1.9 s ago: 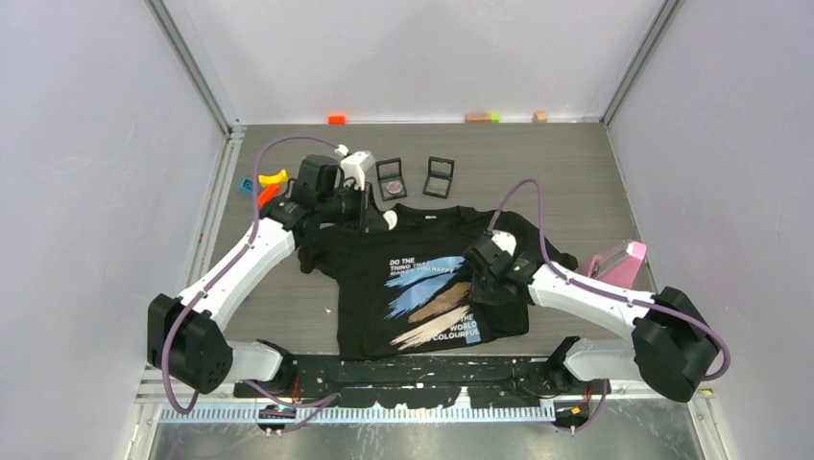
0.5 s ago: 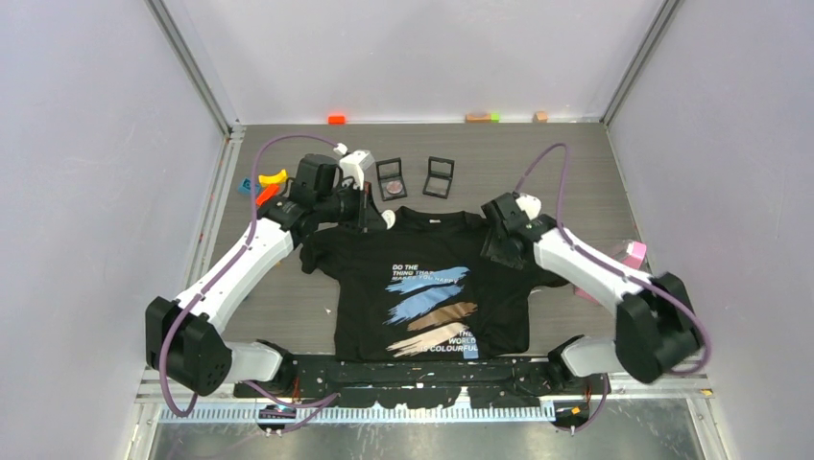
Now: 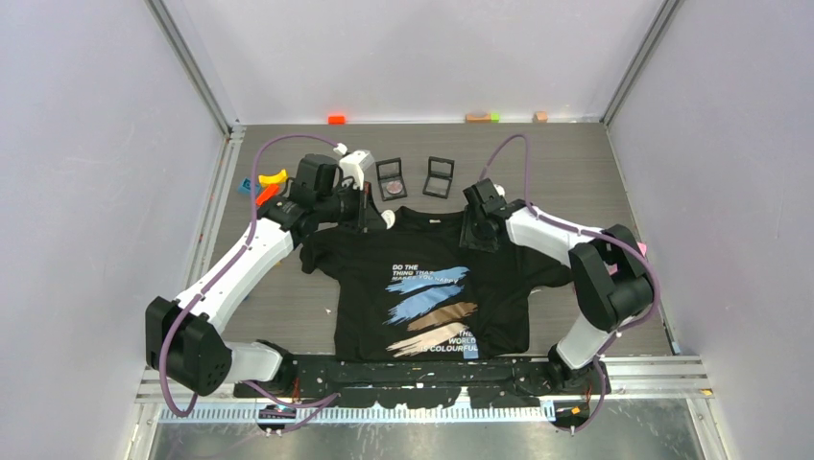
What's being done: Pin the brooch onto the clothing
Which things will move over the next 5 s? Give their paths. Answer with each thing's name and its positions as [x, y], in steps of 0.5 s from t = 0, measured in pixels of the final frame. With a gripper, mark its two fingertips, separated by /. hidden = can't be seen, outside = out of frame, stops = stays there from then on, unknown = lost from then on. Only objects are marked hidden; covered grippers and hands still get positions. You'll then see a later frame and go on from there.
round white brooch: [388, 219] [394, 220] [412, 236] [425, 246] [431, 245] [436, 244] [439, 245] [440, 246] [441, 252] [441, 247] [431, 250]
robot's left gripper: [384, 223]/[385, 224] [392, 226]/[393, 226] [412, 244]/[414, 244] [425, 252]/[426, 253] [433, 253]/[434, 253] [435, 252]/[436, 252] [437, 252]/[438, 252] [439, 254]/[440, 254] [442, 258]/[443, 258] [437, 251]/[438, 251] [428, 255]/[429, 255]
robot's right gripper: [463, 247]/[476, 249] [449, 250]/[459, 251] [452, 253]/[453, 253] [451, 254]/[451, 254] [445, 249]/[445, 249] [444, 247]/[444, 247] [440, 259]/[440, 259] [441, 254]/[460, 256] [460, 258]/[482, 259] [458, 257]/[478, 258] [447, 258]/[462, 256]

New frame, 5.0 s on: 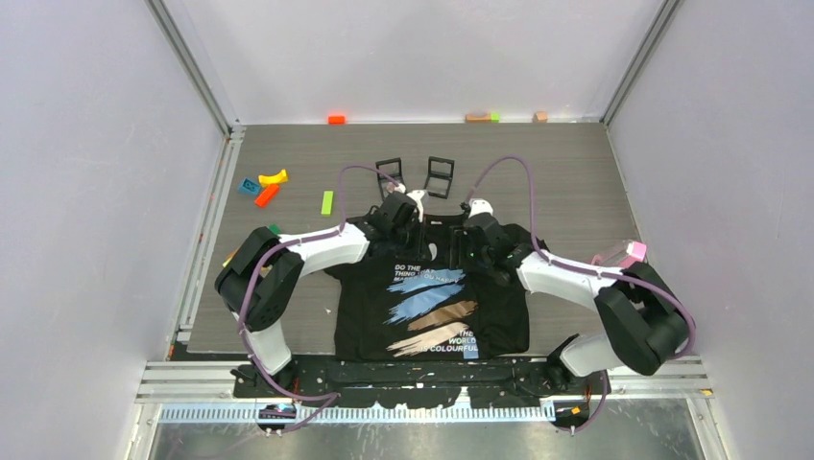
robot's right gripper: [447, 258]/[463, 256] [454, 257]/[454, 257] [450, 255]/[450, 255] [442, 255]/[442, 255] [439, 269]/[439, 269] [437, 266]/[455, 264] [452, 260]/[476, 259] [447, 262]/[466, 260] [454, 268]/[456, 268] [451, 270]/[452, 270] [449, 262]/[464, 261]

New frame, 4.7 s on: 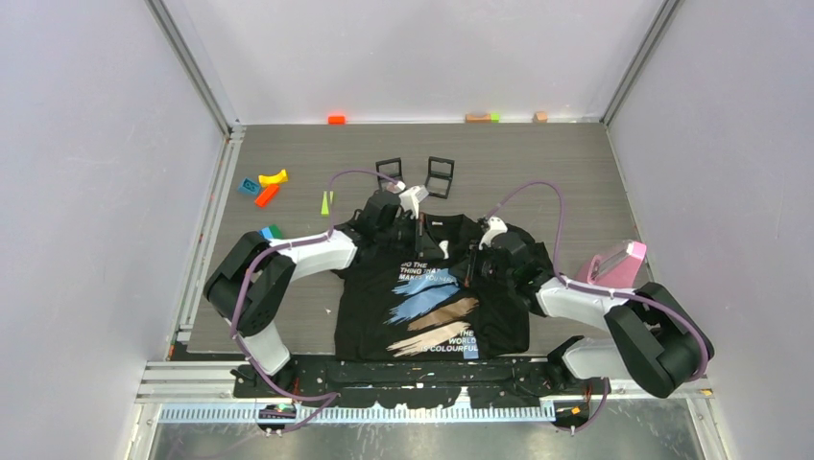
robot's left gripper: [442, 253]/[443, 253] [436, 256]/[437, 256] [437, 267]/[438, 267] [436, 270]/[436, 270] [437, 268]/[437, 269] [436, 267]/[436, 267] [434, 264]/[434, 264] [433, 262]/[434, 262] [431, 260]/[434, 262] [408, 242]/[429, 248] [332, 193]/[364, 195]
robot's right gripper: [451, 271]/[451, 271] [450, 256]/[470, 252] [453, 264]/[471, 257] [445, 268]/[456, 263] [442, 267]/[453, 262] [440, 264]/[447, 261] [437, 260]/[441, 259] [438, 257]/[441, 257] [442, 252]/[452, 252] [460, 245]/[481, 245] [452, 228]/[476, 229]

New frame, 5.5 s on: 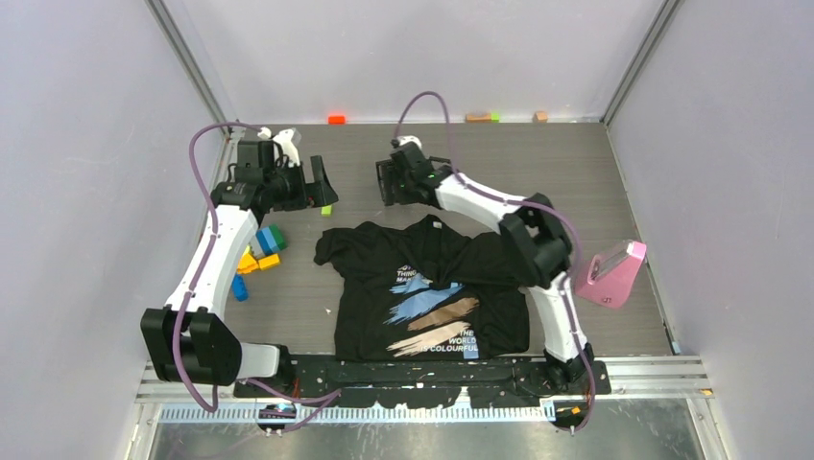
black hinged display box: [390, 179] hidden hidden hidden [401, 197] [402, 196] [404, 196] [406, 195] stops
robot's right gripper: [388, 199]/[410, 196] [379, 197]/[402, 188] [376, 192]/[399, 180] [378, 191]/[392, 183] [395, 209]/[402, 205] [397, 202]/[408, 198] [392, 197]/[406, 191] [399, 200]/[414, 195] [402, 201]/[418, 196] [411, 198]/[420, 196] [416, 197]/[422, 196]

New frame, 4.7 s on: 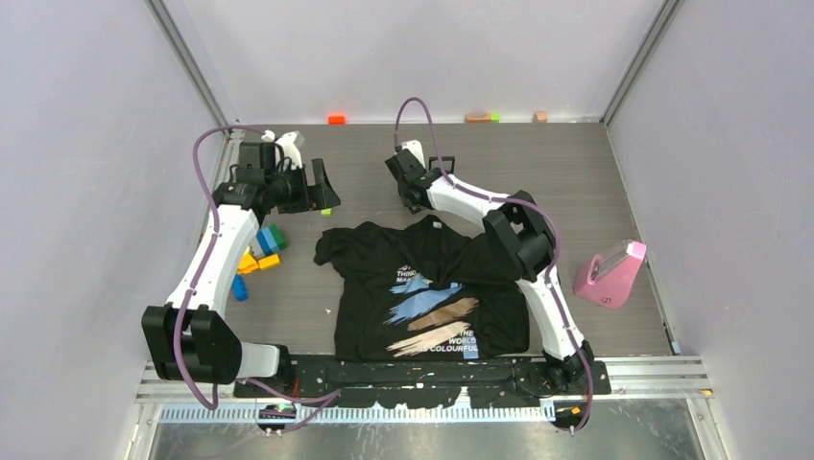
round white brooch: hidden hidden hidden [430, 224] [428, 234] [429, 253] [427, 260] [427, 265] [415, 236] stops
robot's left gripper: [310, 204]/[339, 200] [310, 204]/[339, 200] [321, 204]/[348, 201] [384, 218]/[398, 226] [408, 232]/[412, 243] [421, 250]/[421, 256] [425, 258]/[426, 262] [427, 261]/[427, 261] [413, 233]/[413, 234] stops
robot's right gripper: [414, 198]/[421, 196] [422, 193]/[423, 193] [429, 194]/[429, 194] [437, 214]/[437, 214] [435, 234]/[435, 234] [435, 254]/[435, 254] [432, 261]/[433, 261] [431, 263]/[433, 260] [435, 237]/[448, 228] [423, 229]/[430, 227] [418, 236]/[422, 234]

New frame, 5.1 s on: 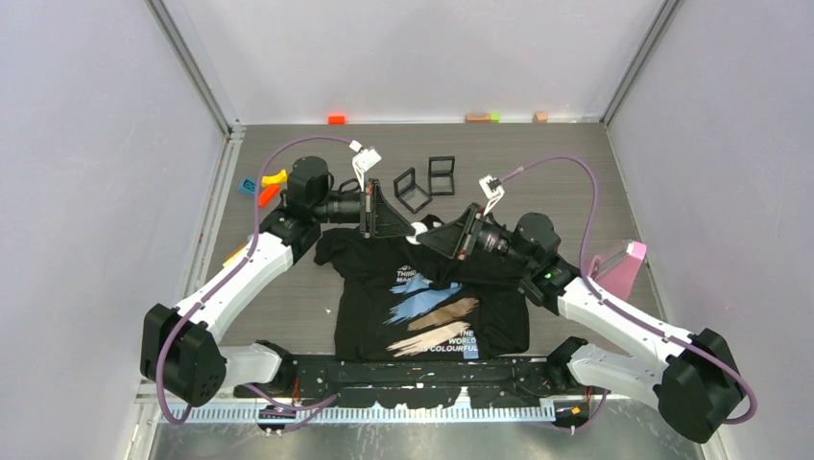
round white brooch: [416, 233] [415, 233] [423, 234] [423, 261] [423, 272] [424, 272] [418, 250] [406, 227] stops
robot's left gripper: [415, 229]/[415, 229] [414, 228]/[414, 229] [409, 227]/[415, 235] [414, 245]/[420, 257] [417, 257]/[420, 265] [425, 270]/[425, 270] [417, 250]/[418, 251] [404, 224]/[405, 225] stops
robot's right gripper: [418, 236]/[422, 234] [417, 235]/[418, 235] [426, 239]/[426, 239] [427, 265]/[427, 265] [430, 276]/[430, 276] [430, 276]/[431, 275] [439, 257]/[452, 245] [435, 232]/[448, 232] [430, 231]/[439, 232] [418, 230]/[423, 230] [413, 224]/[416, 224]

